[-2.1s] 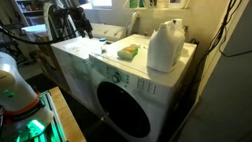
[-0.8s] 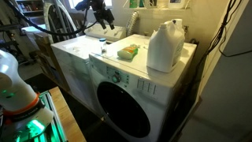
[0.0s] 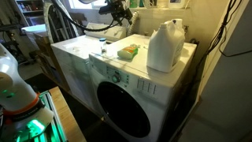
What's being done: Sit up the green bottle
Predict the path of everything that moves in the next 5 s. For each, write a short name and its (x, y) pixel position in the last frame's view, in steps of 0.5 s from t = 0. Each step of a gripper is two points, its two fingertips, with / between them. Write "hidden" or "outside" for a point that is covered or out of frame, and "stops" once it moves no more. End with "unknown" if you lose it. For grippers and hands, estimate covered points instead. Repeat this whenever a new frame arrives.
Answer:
gripper: (131, 25)/(122, 26) (133, 26)/(124, 26) (134, 35)/(124, 33) (137, 43)/(127, 41) (139, 47)/(130, 46) (139, 49)/(133, 48) (139, 48)/(134, 48) (143, 41)/(138, 41) (143, 31)/(138, 31) (144, 38)/(138, 38) (143, 43)/(135, 41)

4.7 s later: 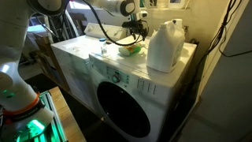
green spray bottle: (131, 49) (131, 49) (131, 49) (131, 49) (130, 49) (130, 47) (132, 43) (134, 37) (135, 34) stops
gripper: (144, 41)/(136, 40) (142, 44)/(134, 42) (142, 47)/(134, 45) (140, 49)/(133, 47) (139, 50)/(134, 48) (140, 49)/(134, 47) (142, 41)/(136, 40) (142, 34)/(136, 33) (142, 30)/(135, 28) (140, 27)/(133, 26) (140, 26)/(133, 25)

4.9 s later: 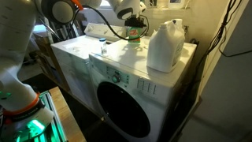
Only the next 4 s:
gripper: (139, 27)/(132, 26) (142, 23)/(135, 22) (142, 26)/(135, 25) (144, 26)/(134, 25) (144, 26)/(135, 26) (143, 31)/(133, 30) (141, 31)/(132, 29) (137, 30)/(128, 26) (126, 38)/(119, 33)

